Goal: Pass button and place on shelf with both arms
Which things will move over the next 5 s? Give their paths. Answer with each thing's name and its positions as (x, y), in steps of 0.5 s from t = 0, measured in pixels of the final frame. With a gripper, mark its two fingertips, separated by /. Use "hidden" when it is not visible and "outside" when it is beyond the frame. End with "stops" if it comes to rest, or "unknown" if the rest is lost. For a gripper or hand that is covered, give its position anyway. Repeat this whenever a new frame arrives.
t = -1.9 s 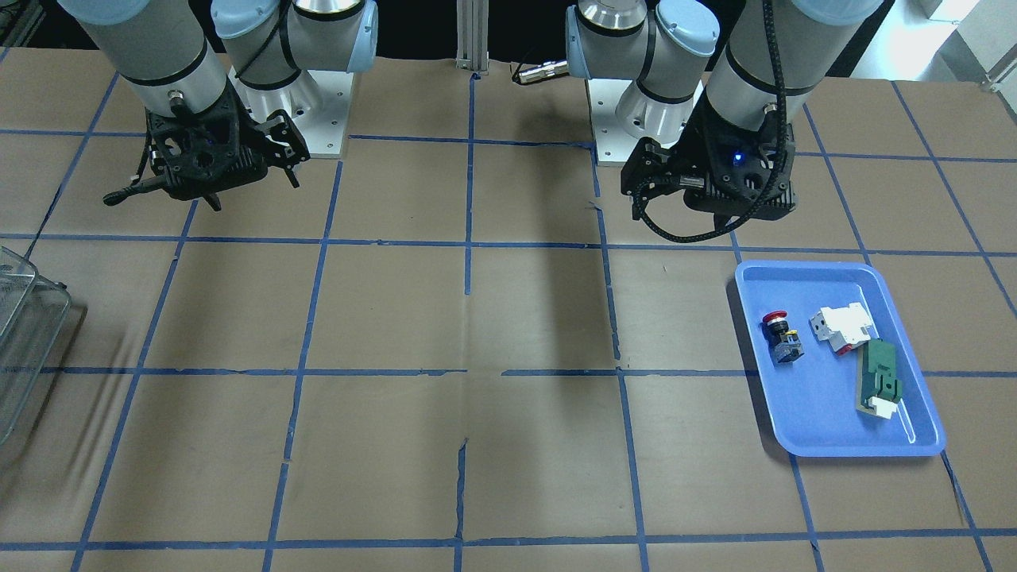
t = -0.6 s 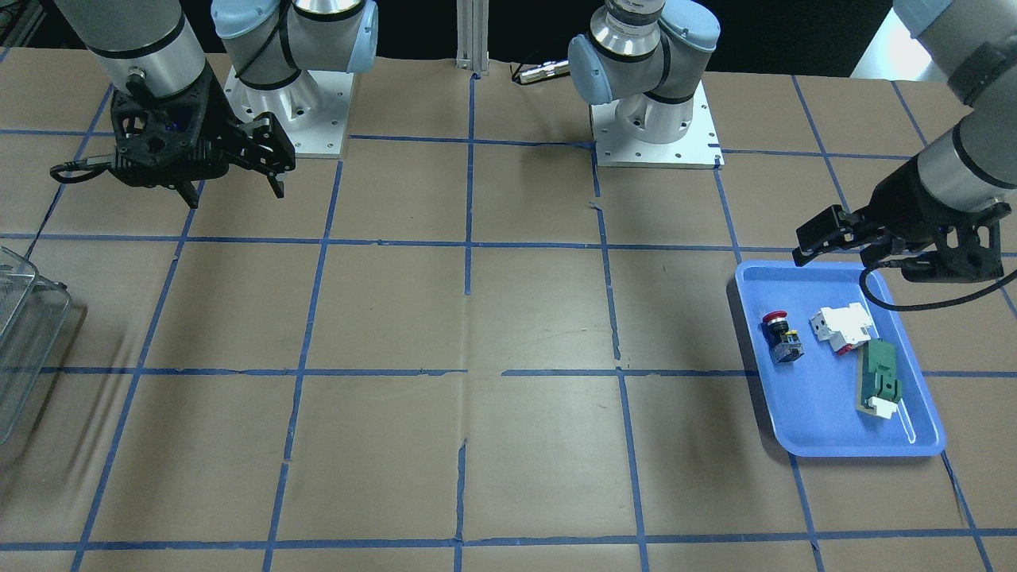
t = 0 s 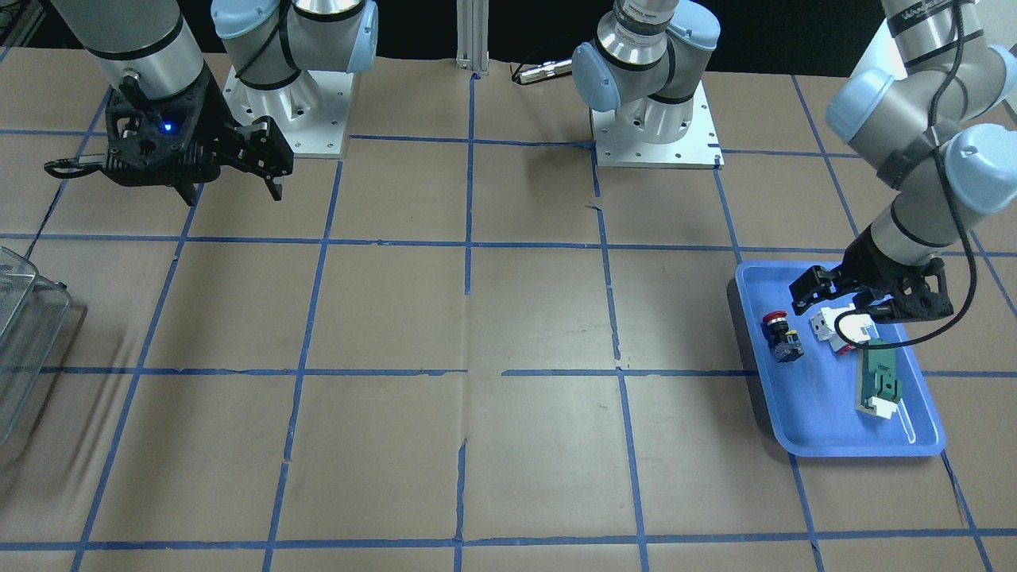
red push button with black body: (782, 335) (782, 335) (782, 335) (782, 335) (782, 335) (789, 337) (799, 339) (810, 341) (757, 322) (677, 295) (594, 267)
robot's left gripper: (850, 307)/(795, 311) (821, 318)/(770, 326) (817, 326)/(767, 333) (819, 323)/(774, 331) (811, 323)/(772, 328) (807, 325)/(764, 322) (797, 328)/(774, 325) (811, 330)/(787, 327) (816, 329)/(788, 320) (732, 315)/(703, 297) (615, 276)/(594, 253)
robot's right gripper: (275, 195)/(197, 200) (273, 198)/(195, 200) (262, 205)/(181, 207) (257, 208)/(176, 209) (257, 211)/(176, 213) (255, 212)/(174, 213) (256, 211)/(175, 213) (256, 212)/(175, 213) (256, 211)/(175, 213) (249, 213)/(166, 217) (234, 213)/(148, 230)

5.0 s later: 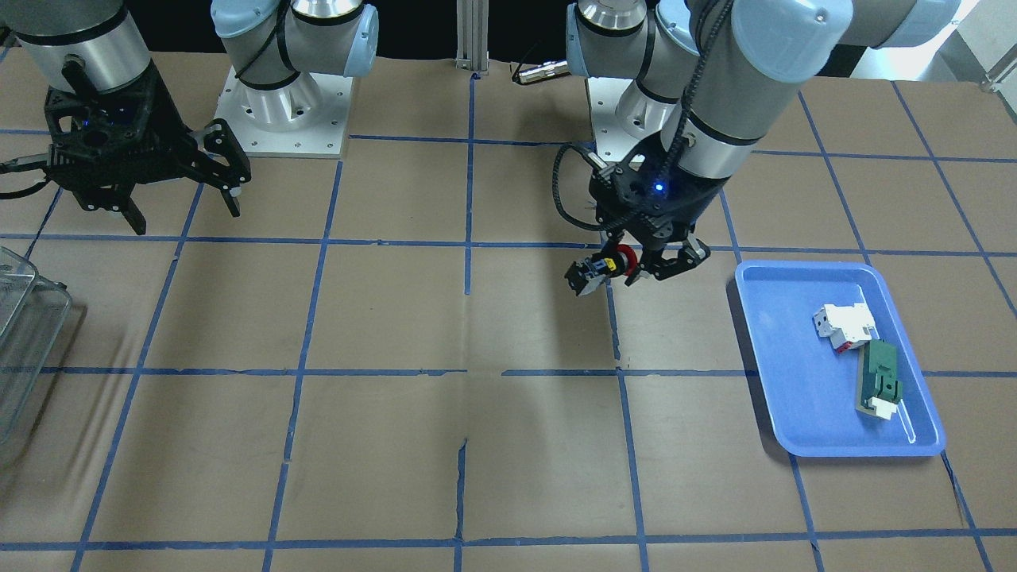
red push button with black body: (602, 270) (518, 238) (477, 222) (455, 212) (458, 209) (456, 200) stops
robot's left gripper: (623, 279)/(601, 256) (524, 259)/(511, 232) (480, 248)/(472, 219) (471, 243)/(466, 214) (476, 246)/(476, 219) (476, 234)/(476, 206) (467, 225)/(467, 197) stops
robot's right gripper: (234, 213)/(148, 229) (271, 214)/(195, 249) (305, 206)/(243, 257) (324, 192)/(283, 251) (369, 160)/(340, 220) (396, 156)/(374, 215) (412, 159)/(395, 218) (436, 146)/(420, 207) (445, 152)/(429, 214) (453, 163)/(441, 219) (456, 186)/(451, 208)

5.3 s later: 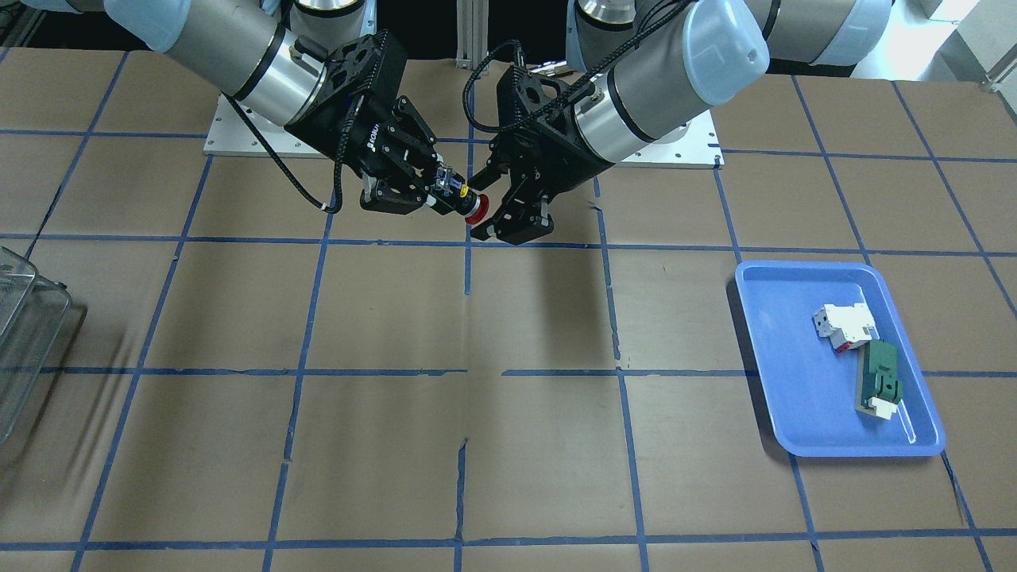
red push button with black body: (456, 195) (411, 223) (366, 250) (204, 273) (37, 295) hidden hidden hidden hidden hidden hidden
robot's left gripper: (472, 229)/(470, 190) (516, 258)/(506, 196) (584, 256)/(552, 196) (634, 224)/(574, 180) (654, 209)/(581, 180) (657, 195)/(582, 179) (653, 193)/(578, 173) (654, 199)/(580, 176) (672, 191)/(597, 172) (701, 202)/(627, 190) (704, 205)/(632, 195)
robot's right gripper: (455, 187)/(451, 209) (450, 193)/(445, 215) (372, 234)/(363, 256) (218, 271)/(199, 291) (47, 281)/(23, 300) outside outside outside outside outside (133, 264)/(44, 315)

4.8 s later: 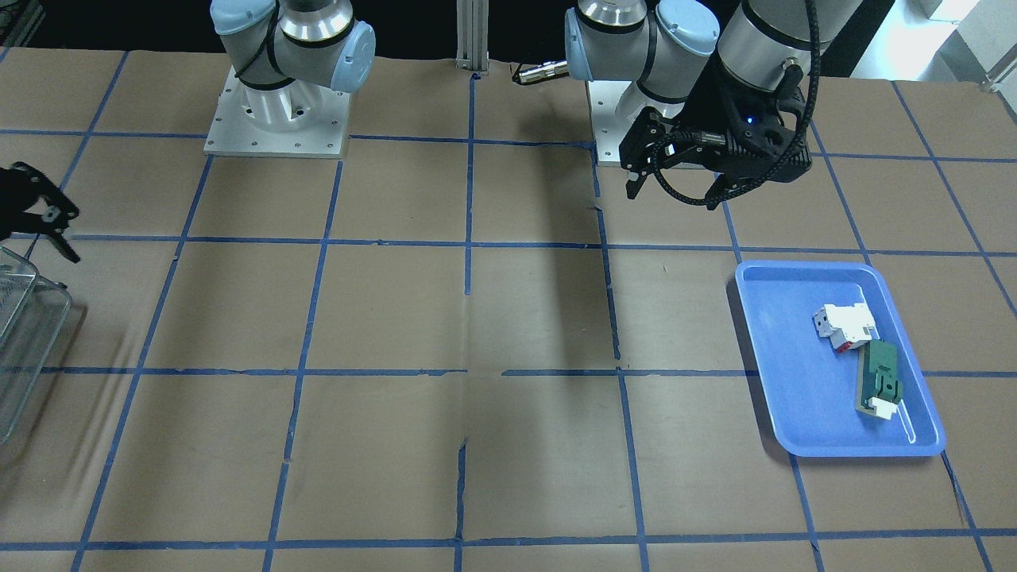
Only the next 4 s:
robot's left gripper: (704, 205)/(632, 194) (704, 205)/(632, 194) (706, 205)/(634, 195) (720, 207)/(647, 201) (733, 211)/(660, 211) stops
robot's right gripper: (68, 260)/outside (221, 260)/(129, 298) (247, 210)/(152, 220) (254, 201)/(167, 201) (246, 210)/(159, 208) (237, 205)/(150, 200) stops

